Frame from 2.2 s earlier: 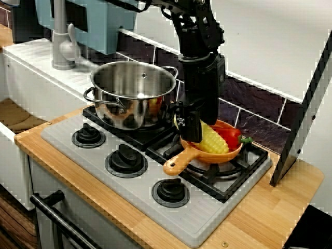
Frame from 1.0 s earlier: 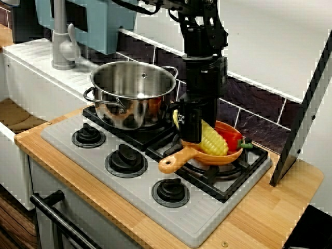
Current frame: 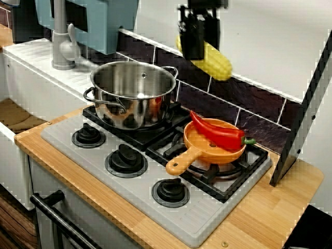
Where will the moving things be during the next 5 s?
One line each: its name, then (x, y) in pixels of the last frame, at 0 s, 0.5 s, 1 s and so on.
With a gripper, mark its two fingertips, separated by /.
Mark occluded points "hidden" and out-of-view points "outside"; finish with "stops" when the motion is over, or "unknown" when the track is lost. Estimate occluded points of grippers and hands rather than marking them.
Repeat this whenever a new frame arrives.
yellow corn cob: (205, 57) (171, 39) (144, 27) (131, 45) (130, 99) stops
black robot gripper: (194, 59)/(211, 49) (159, 42)/(177, 33) (131, 32)/(150, 23) (118, 33)/(138, 24) (123, 45)/(144, 38) (144, 55)/(165, 49) (160, 57)/(186, 52) (171, 58)/(203, 54) (174, 63)/(206, 59) (165, 72)/(185, 66) (163, 72)/(171, 65)

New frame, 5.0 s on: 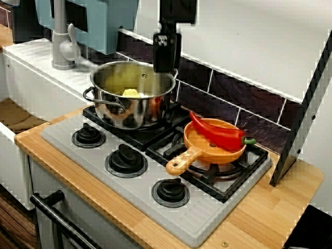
yellow corn cob: (131, 98) (131, 98) (131, 98) (131, 98) (131, 98) (131, 98) (131, 98) (131, 98) (131, 98) (137, 104) hidden
black robot gripper: (163, 72)/(171, 65) (158, 85)/(155, 75) (155, 89)/(142, 79) (156, 90)/(142, 80) (157, 92)/(141, 82) (162, 94)/(143, 85) (166, 93)/(145, 85) (173, 98)/(151, 89) (183, 108)/(160, 97) (176, 133)/(155, 120) (169, 120)/(157, 110)

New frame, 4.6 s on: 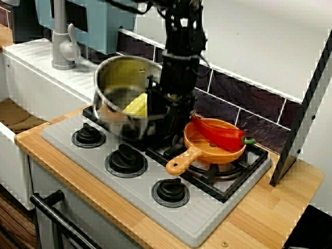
steel pot: (135, 96) (137, 91) (138, 86) (135, 84) (136, 85) (136, 85) (136, 85) (136, 85) (137, 86) (139, 87) (140, 87)
black robot gripper: (175, 135)/(155, 121) (168, 116)/(157, 107) (161, 102)/(156, 95) (158, 101)/(151, 93) (165, 105)/(149, 95) (168, 106)/(148, 95) (165, 106)/(146, 95) (169, 100)/(152, 90) (172, 98)/(160, 86) (175, 95)/(167, 83) (178, 92)/(175, 79)

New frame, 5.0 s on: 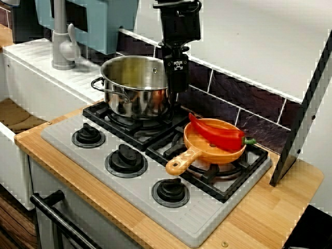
black robot gripper: (178, 92)/(175, 79) (179, 112)/(177, 97) (179, 112)/(167, 99) (176, 115)/(160, 103) (174, 119)/(153, 107) (173, 120)/(153, 108) (176, 116)/(155, 104) (181, 109)/(161, 97) (185, 103)/(167, 92) (193, 105)/(182, 92) (198, 116)/(192, 101)

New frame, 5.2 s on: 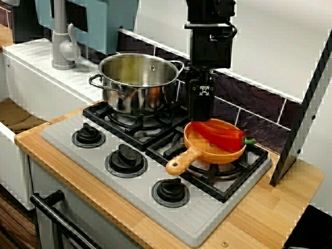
black robot gripper: (200, 121)/(196, 106) (212, 131)/(209, 115) (219, 135)/(217, 118) (220, 129)/(217, 113) (222, 130)/(219, 114) (224, 133)/(221, 116) (226, 136)/(223, 119) (226, 140)/(223, 123) (222, 142)/(220, 125) (221, 143)/(219, 126) (221, 143)/(219, 128)

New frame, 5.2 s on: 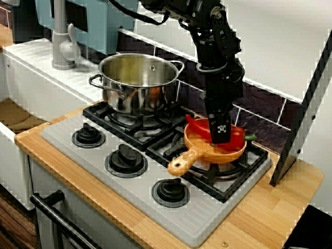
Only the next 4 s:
orange toy pan: (211, 145) (217, 144) stops
black robot gripper: (221, 143)/(219, 129) (222, 136)/(221, 128) (219, 139)/(218, 127) (217, 142)/(215, 126) (218, 145)/(216, 127) (219, 146)/(216, 129) (218, 146)/(217, 131) (216, 143)/(215, 131) (214, 142)/(213, 130)

